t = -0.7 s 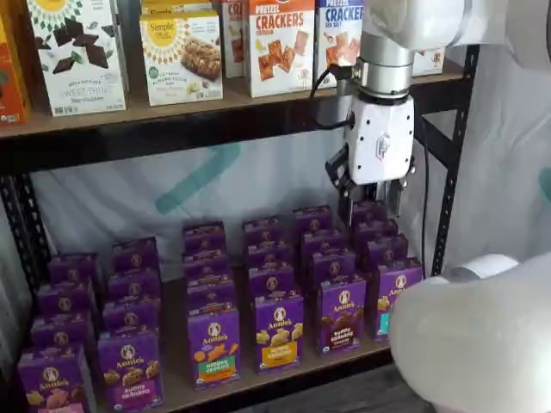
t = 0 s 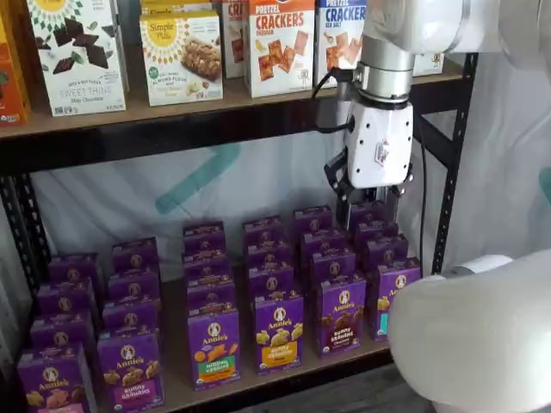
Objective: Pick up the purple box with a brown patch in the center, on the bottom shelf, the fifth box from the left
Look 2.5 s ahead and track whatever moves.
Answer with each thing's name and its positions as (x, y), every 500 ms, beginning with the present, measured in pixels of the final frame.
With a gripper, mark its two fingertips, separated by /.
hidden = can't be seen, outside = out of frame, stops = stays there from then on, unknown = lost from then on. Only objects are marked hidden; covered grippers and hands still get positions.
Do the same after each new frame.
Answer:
white two-finger gripper: (346, 230)/(394, 221) (347, 243)/(393, 234) (348, 255)/(391, 247) (346, 266)/(386, 259) (338, 273)/(376, 265) (334, 278)/(369, 270)

